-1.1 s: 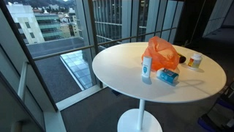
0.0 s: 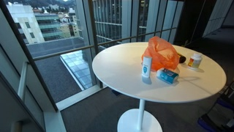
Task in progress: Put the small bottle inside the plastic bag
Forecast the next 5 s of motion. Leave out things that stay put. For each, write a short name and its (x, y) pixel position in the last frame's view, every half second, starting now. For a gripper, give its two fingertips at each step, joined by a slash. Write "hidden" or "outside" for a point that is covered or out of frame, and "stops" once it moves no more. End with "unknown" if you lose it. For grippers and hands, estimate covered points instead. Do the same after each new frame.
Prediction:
small white bottle with yellow label: (195, 61) (195, 61) (195, 61) (195, 61) (195, 61) (195, 61) (195, 61) (195, 61) (195, 60) (195, 55) (191, 44)
gripper: outside outside/(219, 6) (233, 18)/(211, 18) (226, 26)/(206, 27) (224, 29)/(204, 30) (215, 40)/(198, 41) (211, 51)/(195, 51) (206, 55)/(192, 57) (202, 57)/(193, 57) (202, 51)/(195, 52) (200, 38)/(193, 39)

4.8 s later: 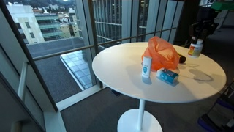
small white bottle with yellow label: (196, 48) (185, 38) (181, 39) (177, 41) (173, 43) (166, 49) (161, 55) (159, 59) stops
gripper: (202, 44)/(195, 44) (192, 33)/(185, 33) (184, 32)/(177, 32) (184, 32)/(177, 33) (179, 38)/(172, 38) (170, 44)/(164, 44) (165, 50)/(159, 50) (166, 49)/(157, 50) (169, 41)/(155, 41) (180, 33)/(166, 35) (199, 20)/(186, 22)

